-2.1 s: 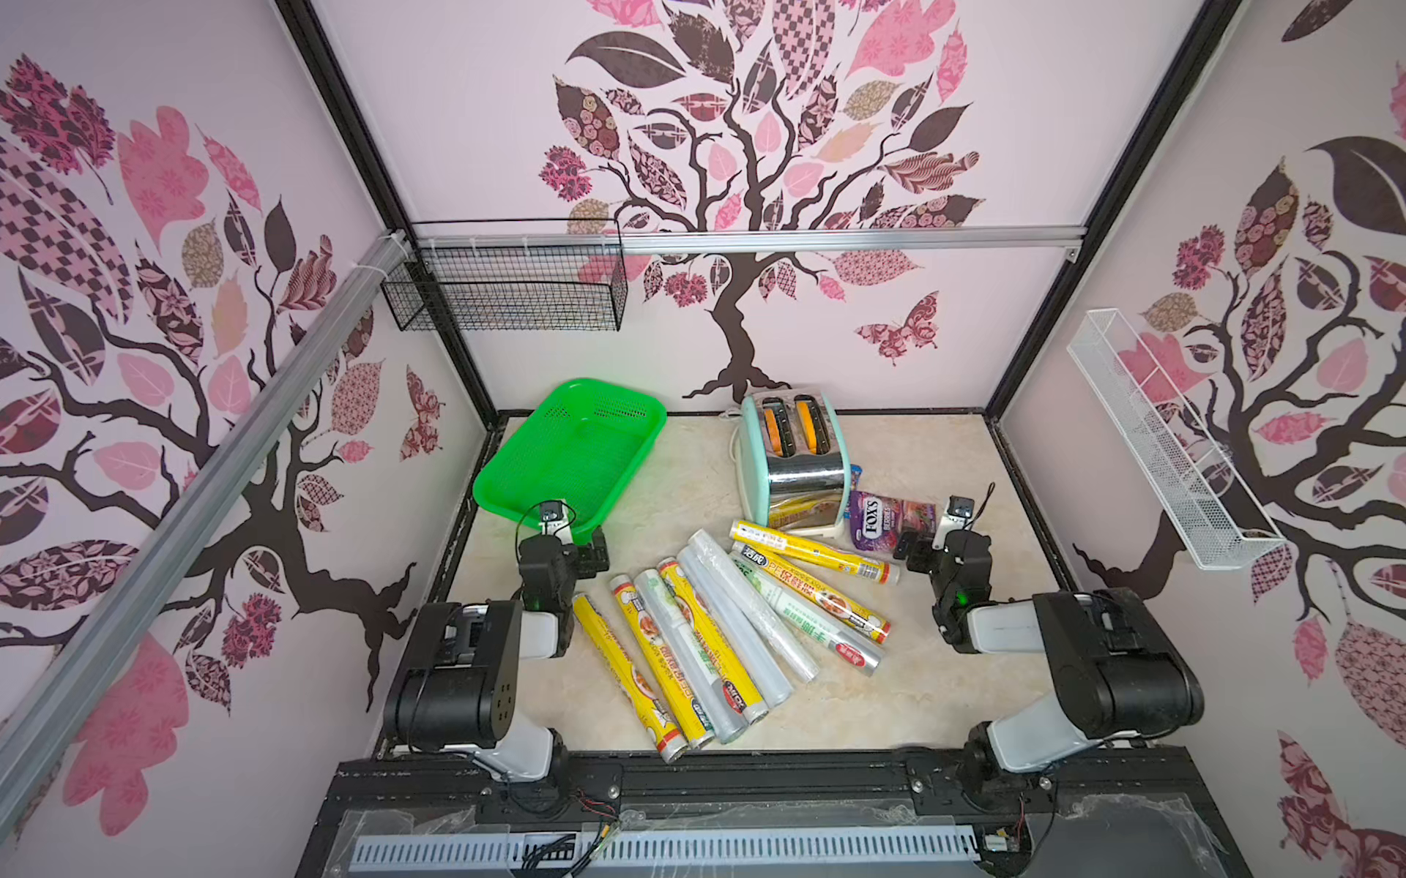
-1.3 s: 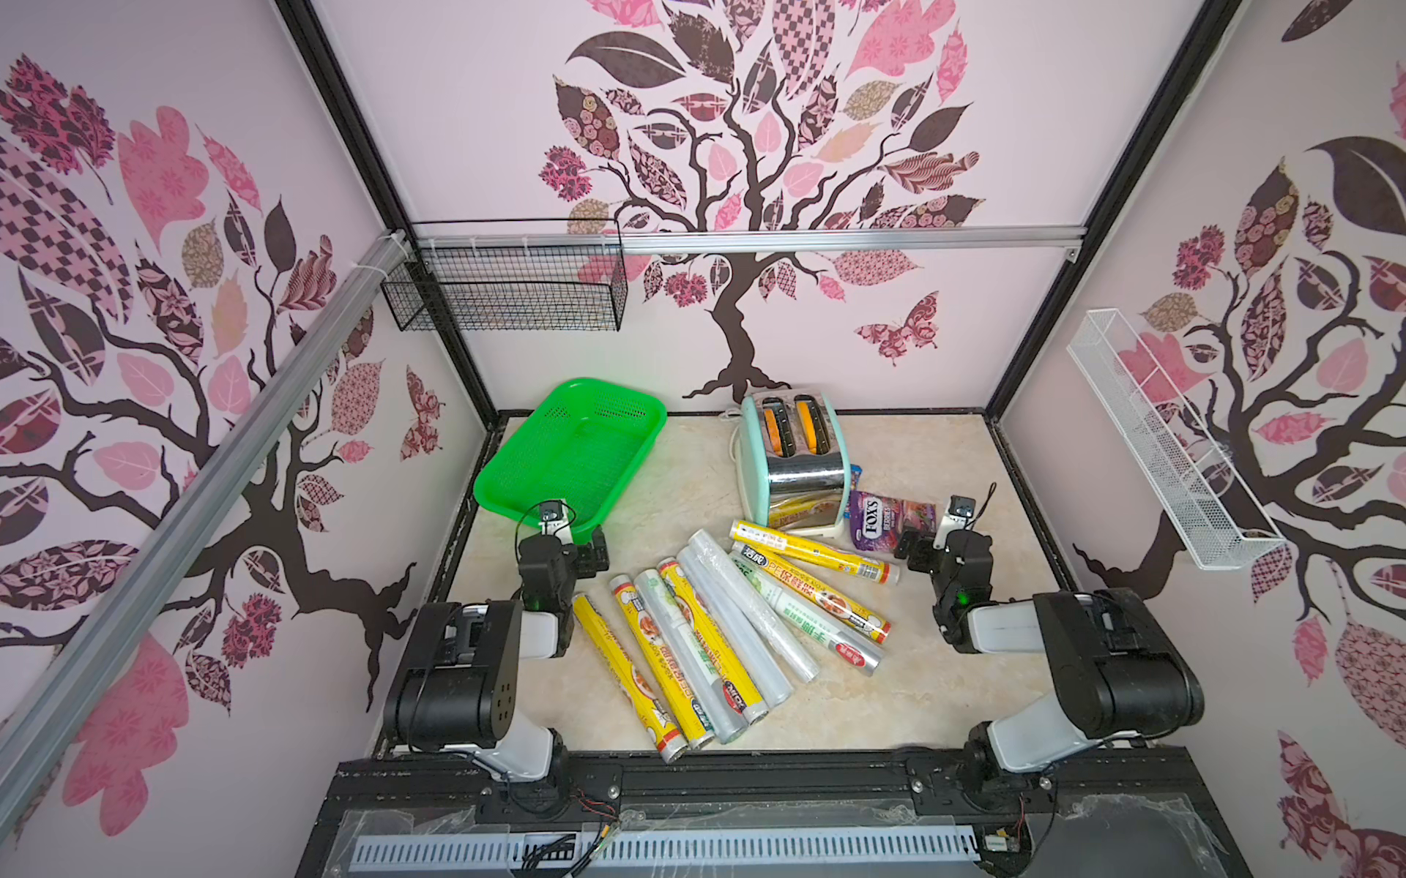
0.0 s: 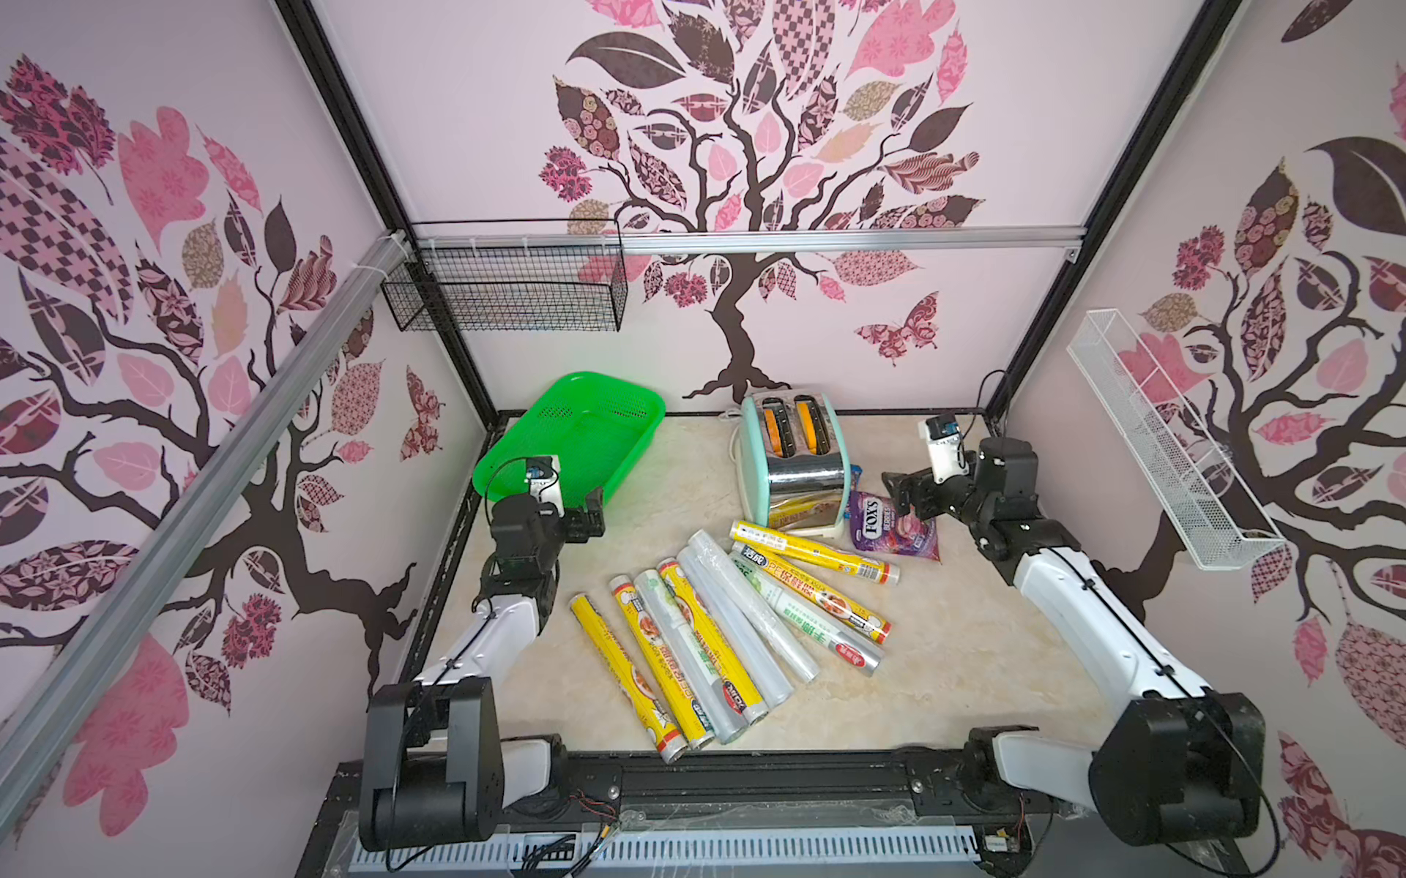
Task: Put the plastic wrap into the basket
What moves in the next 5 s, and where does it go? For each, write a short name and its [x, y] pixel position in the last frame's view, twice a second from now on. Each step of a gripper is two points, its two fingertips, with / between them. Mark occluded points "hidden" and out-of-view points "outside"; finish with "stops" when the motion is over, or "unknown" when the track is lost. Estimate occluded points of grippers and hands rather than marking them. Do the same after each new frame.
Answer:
yellow plastic wrap roll: [813, 551] [813, 551] [813, 551] [813, 551] [813, 551] [812, 551] [811, 551] [808, 549] [808, 528] [804, 452] [794, 383]
robot's left gripper: [547, 489]/[601, 489] [570, 466]/[618, 478] [583, 460]/[630, 481] [595, 473]/[638, 498] [595, 473]/[638, 501] [597, 469]/[639, 498] [600, 473]/[641, 502] [601, 477]/[642, 505] [594, 474]/[637, 495] [607, 391]/[652, 414] [655, 343]/[686, 374]
robot's right gripper: [883, 476]/[933, 459] [836, 576]/[857, 540] [846, 581]/[860, 548] [848, 579]/[859, 551] [847, 576]/[854, 555] [847, 574]/[852, 554] [840, 577]/[848, 550] [833, 571]/[841, 545] [831, 562]/[839, 541] [813, 494]/[829, 477] [786, 415]/[804, 402]

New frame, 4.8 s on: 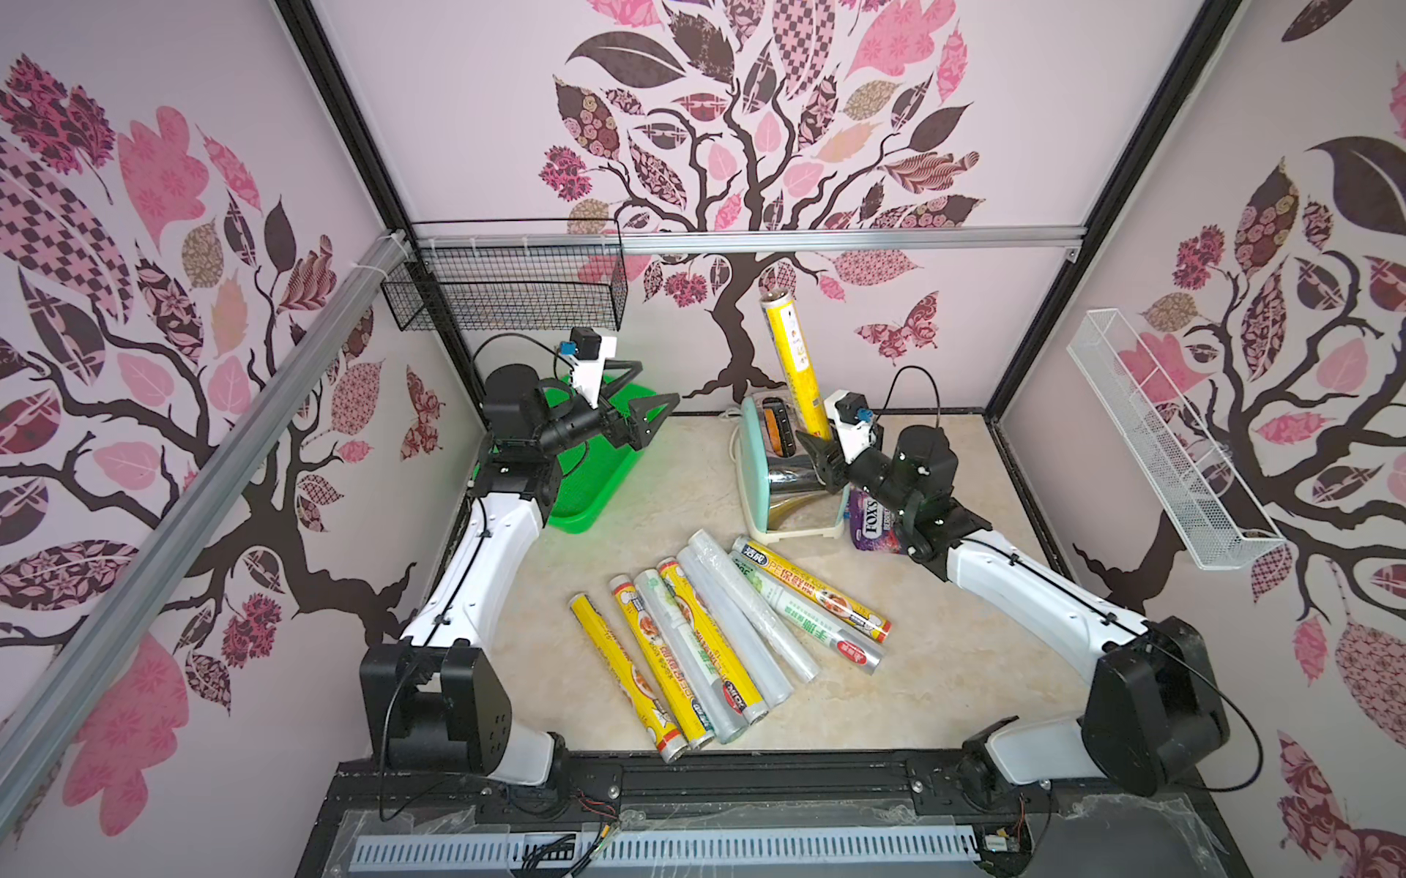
yellow plastic wrap roll: [802, 386] [782, 377] [762, 368] [753, 366] [747, 364] [729, 370] [717, 367] [715, 352] [718, 345] stops
robot's left gripper: [640, 365]/[676, 396] [712, 357]/[736, 390] [755, 361]/[771, 389] [764, 358]/[776, 375] [765, 359]/[774, 373] [758, 362]/[763, 368] [739, 358]/[745, 363] [729, 342]/[739, 347] [729, 340]/[746, 355] [736, 344]/[750, 365] [738, 348]/[747, 361]
robot's right gripper: [797, 433]/[815, 419] [748, 427]/[764, 412] [744, 429]/[760, 414] [743, 428]/[757, 414] [728, 431]/[742, 416] [722, 436]/[748, 404] [714, 440]/[738, 407] [705, 422]/[723, 406] [706, 417]/[722, 401] stops

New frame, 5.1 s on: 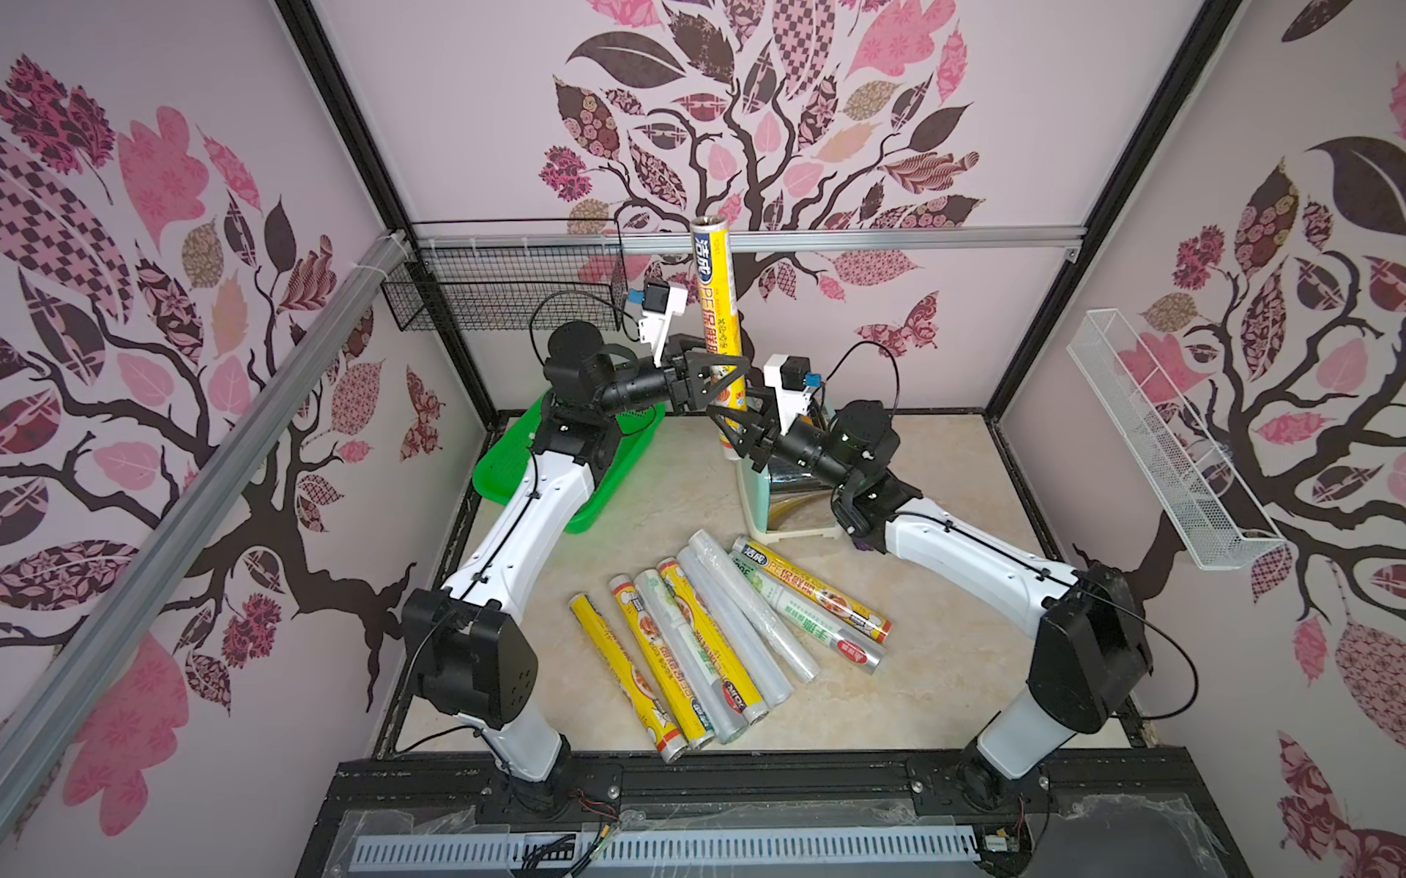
yellow plastic wrap roll: [721, 340] [716, 340] [705, 342] [677, 371] [624, 402] [609, 446] [602, 446] [625, 461] [631, 471] [612, 473] [592, 475]
green plastic basket: [569, 450] [569, 450] [569, 450] [569, 450] [569, 450] [569, 450] [569, 450] [587, 465] [598, 475] stops
robot's left gripper: [738, 348]/[747, 361] [735, 349]/[742, 359] [719, 349]/[728, 359] [684, 377]/[698, 388] [623, 401]/[639, 412] [601, 442]/[615, 452] [593, 446]/[608, 453] [628, 474]/[644, 477] [624, 475]/[642, 474] [600, 480]/[617, 479] [582, 492]/[601, 494]
robot's right gripper: [708, 407]/[721, 391] [704, 408]/[722, 387] [699, 415]/[729, 381] [719, 440]/[752, 402] [727, 459]/[760, 422] [733, 465]/[768, 430] [742, 463]/[778, 428] [756, 455]/[795, 423] [759, 459]/[797, 426] [757, 461]/[795, 428] [759, 475]/[796, 443]

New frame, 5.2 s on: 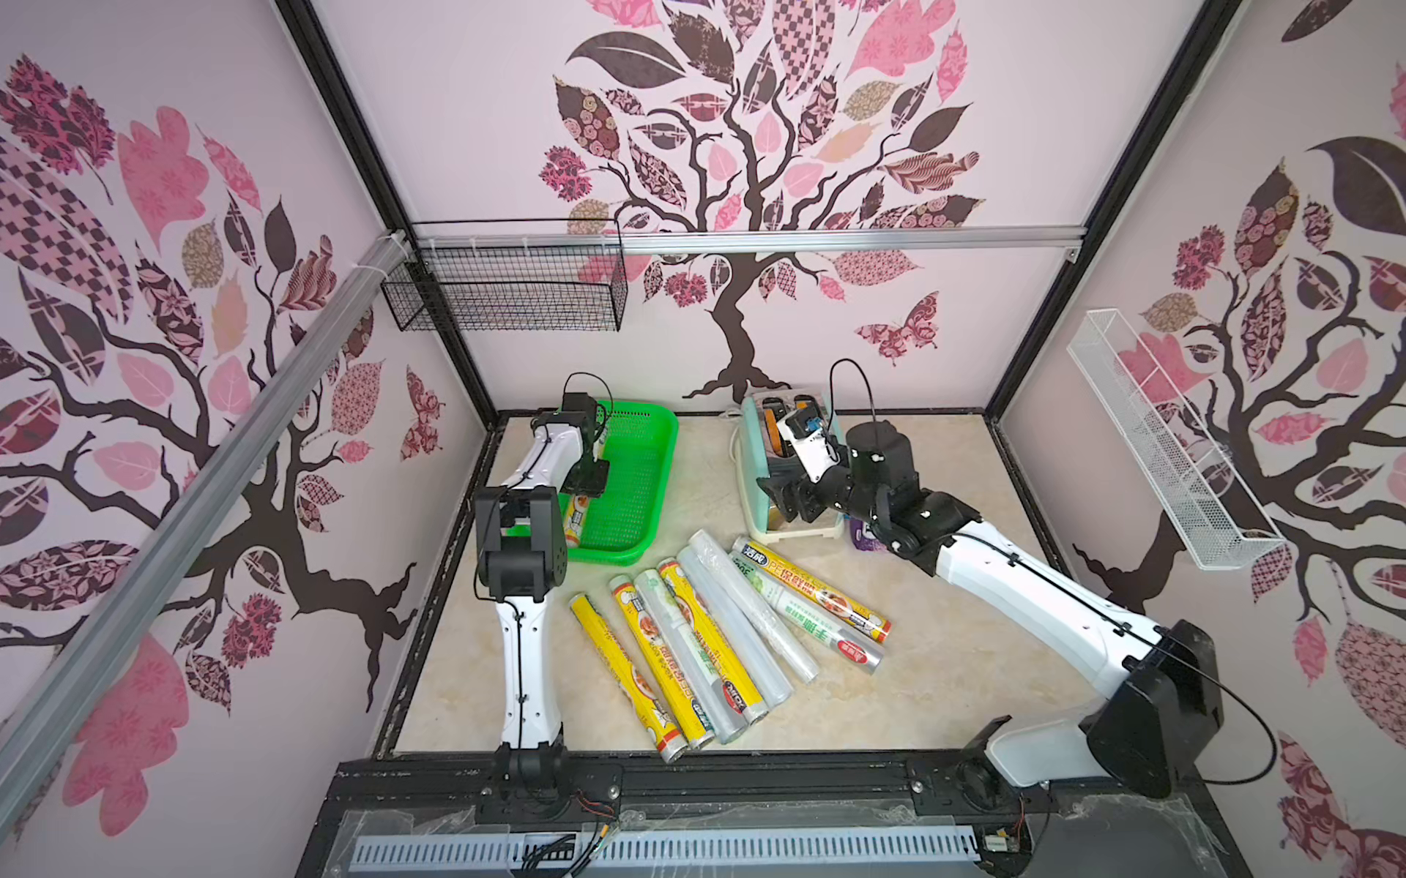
robot's left gripper: [570, 489]/[590, 493] [555, 478]/[586, 483] [553, 495]/[581, 501] [540, 489]/[567, 497] [551, 478]/[583, 483] [554, 459]/[592, 460] [542, 482]/[583, 481] [546, 502]/[599, 504] [556, 524]/[607, 524] [567, 564]/[609, 587] [609, 638]/[614, 703]
robot's right gripper: [759, 480]/[795, 449] [776, 533]/[805, 505] [788, 613]/[799, 581] [803, 627]/[812, 595] [807, 627]/[815, 599] [789, 618]/[798, 588] [747, 578]/[763, 552] [716, 566]/[740, 542] [700, 564]/[728, 545] stops

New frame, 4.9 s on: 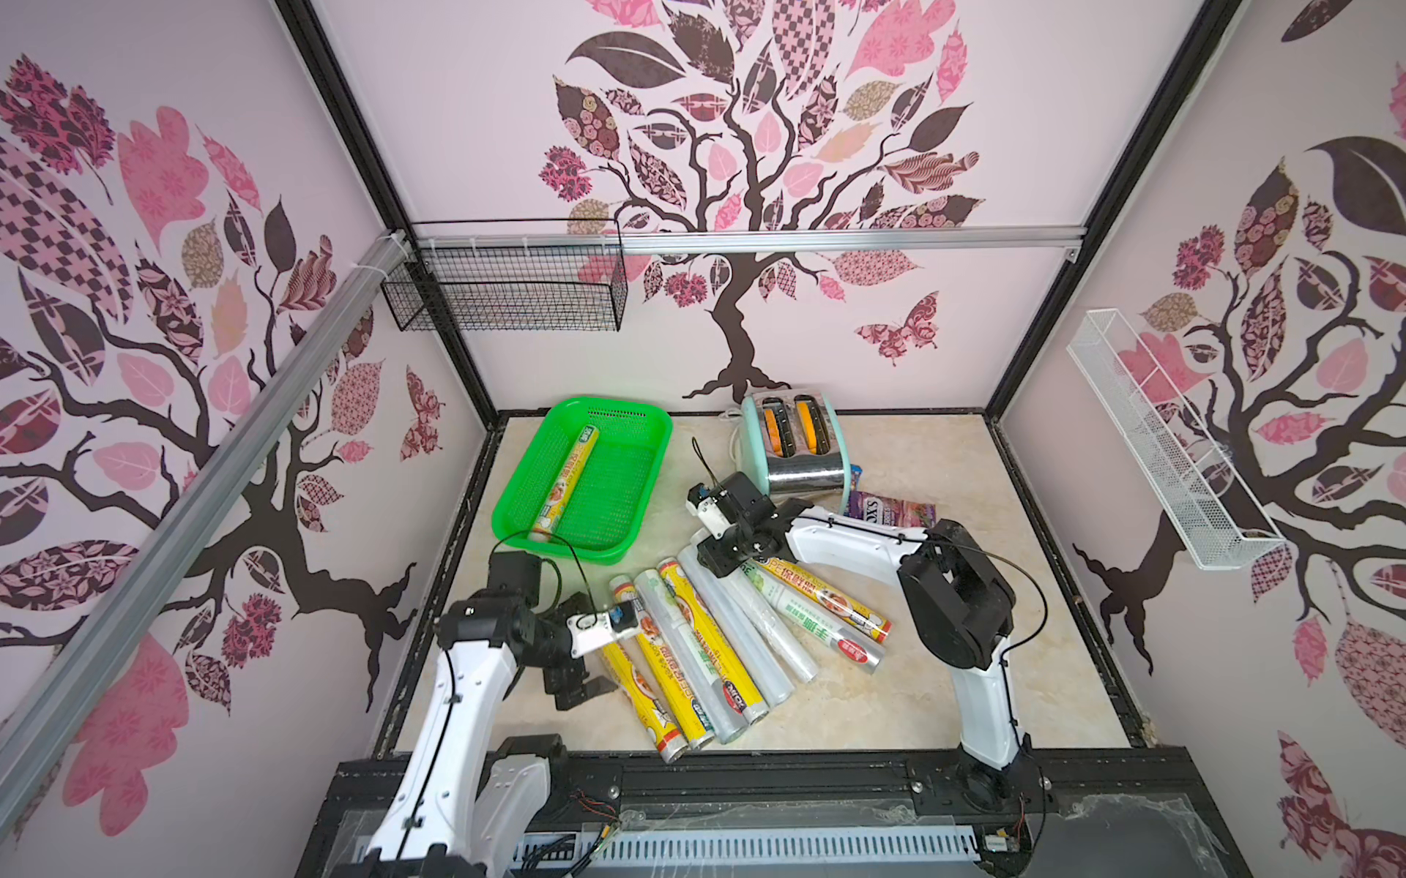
white plastic wrap roll: [756, 606] [758, 604] [763, 594] [787, 572] [802, 563] [811, 565] [806, 551] [804, 540] [794, 456] [786, 411] [763, 429]
yellow plastic wrap roll: [628, 676] [628, 676] [630, 676] [639, 667] [661, 649] stops
yellow plastic wrap roll: [661, 658] [661, 658] [661, 658] [667, 655] [685, 638] [692, 629] stops
pale green plastic wrap roll: [688, 654] [688, 654] [688, 654] [696, 649] [716, 630] [722, 620] stops
yellow plastic wrap roll: [712, 639] [712, 639] [712, 639] [719, 633] [738, 615] [744, 605] stops
clear plastic wrap roll: [736, 626] [736, 626] [736, 626] [741, 620] [755, 598] [761, 587] stops
robot's left gripper: [604, 626]/[615, 687] [620, 641]/[614, 707] [638, 639]/[628, 703] [658, 643]/[645, 705] [683, 627]/[673, 685] [684, 601]/[684, 660] [683, 582]/[691, 639] [666, 520]/[689, 572] [690, 439]/[723, 479] [723, 425]/[757, 451] [745, 427]/[779, 448]
robot's right gripper: [700, 560]/[718, 546] [702, 556]/[717, 544] [704, 543]/[719, 533] [742, 502]/[757, 495] [754, 501]/[769, 495] [766, 501]/[780, 494] [763, 483]/[777, 476] [765, 470]/[780, 462] [802, 360]/[819, 362] [818, 328]/[831, 335] [790, 347]/[802, 354]

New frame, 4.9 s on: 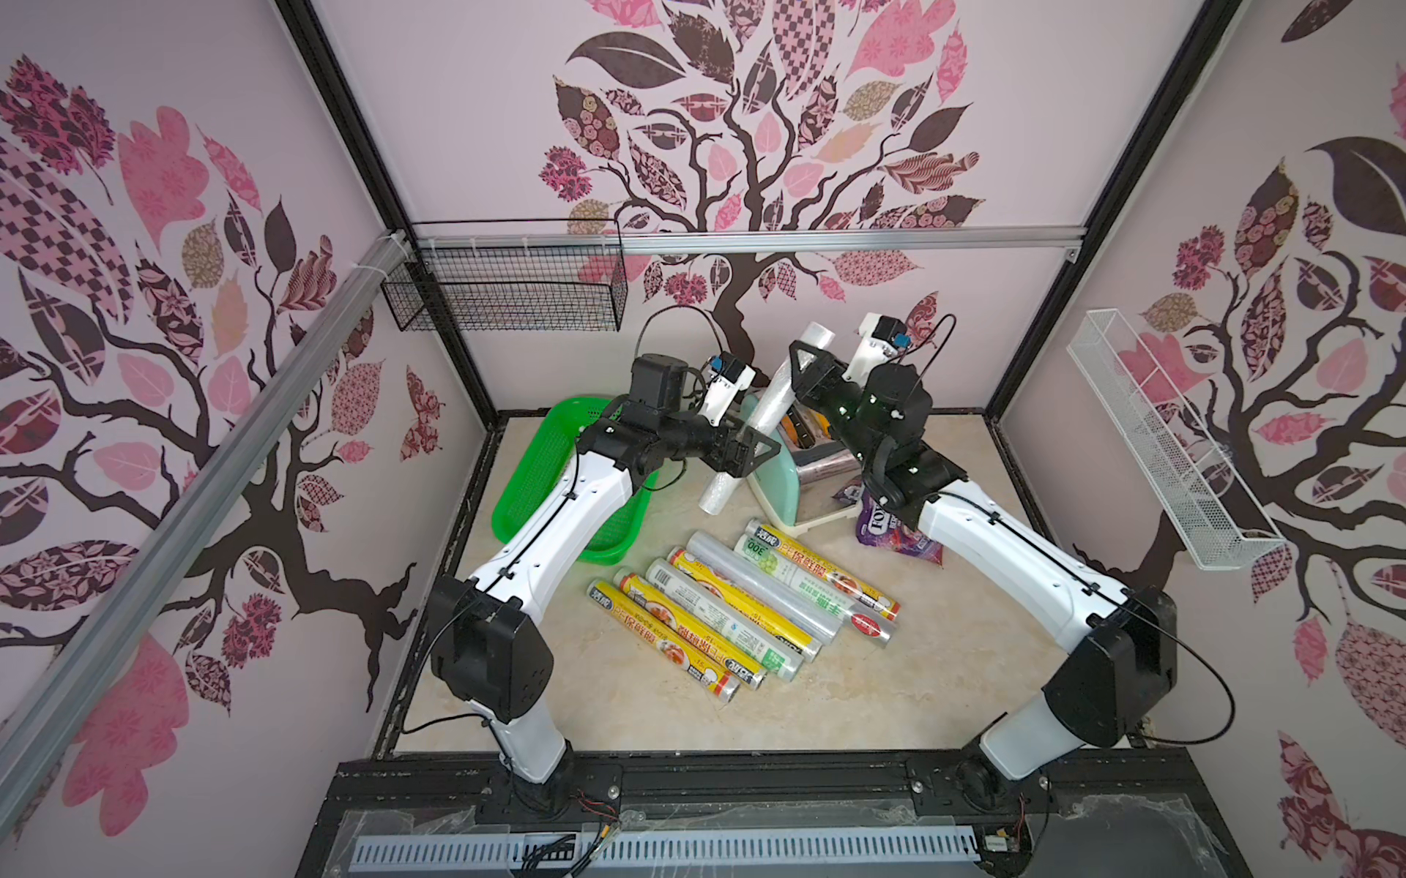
white plastic wrap roll: [764, 421] [759, 444] [756, 446] [725, 430] [679, 439] [653, 451] [626, 463] [609, 471] [606, 476] hidden hidden
robot's left gripper: [743, 425]/[778, 447] [759, 436]/[783, 450] [761, 435]/[777, 444] [729, 420]/[745, 427] [680, 426]/[698, 432] [633, 453]/[650, 459] [616, 463]/[632, 469] [607, 461]/[624, 465] [593, 475]/[612, 481] [569, 475]/[594, 482] [558, 471]/[584, 479]
robot's right gripper: [794, 343]/[806, 350] [784, 373]/[797, 379] [773, 373]/[794, 381] [757, 398]/[789, 391] [741, 478]/[771, 427] [731, 491]/[759, 441] [736, 513]/[763, 465] [738, 512]/[766, 465] stops

